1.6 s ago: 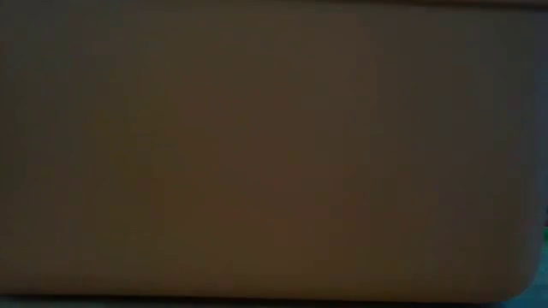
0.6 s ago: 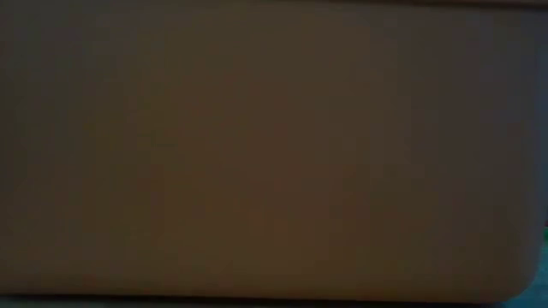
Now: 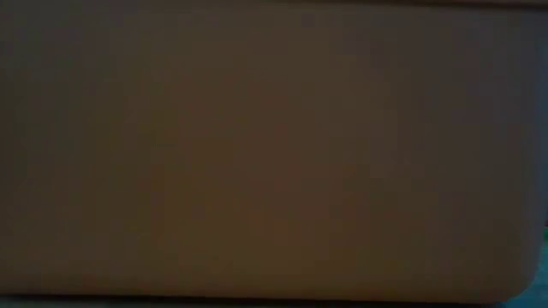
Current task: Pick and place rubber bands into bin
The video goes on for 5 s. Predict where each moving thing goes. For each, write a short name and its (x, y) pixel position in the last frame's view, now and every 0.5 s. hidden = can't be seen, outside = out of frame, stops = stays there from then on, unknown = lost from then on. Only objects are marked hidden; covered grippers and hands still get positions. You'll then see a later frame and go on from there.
beige plastic bin: (261, 141) (261, 141) (261, 141) (261, 141) (261, 141) (256, 141) (252, 140) (249, 140) stops

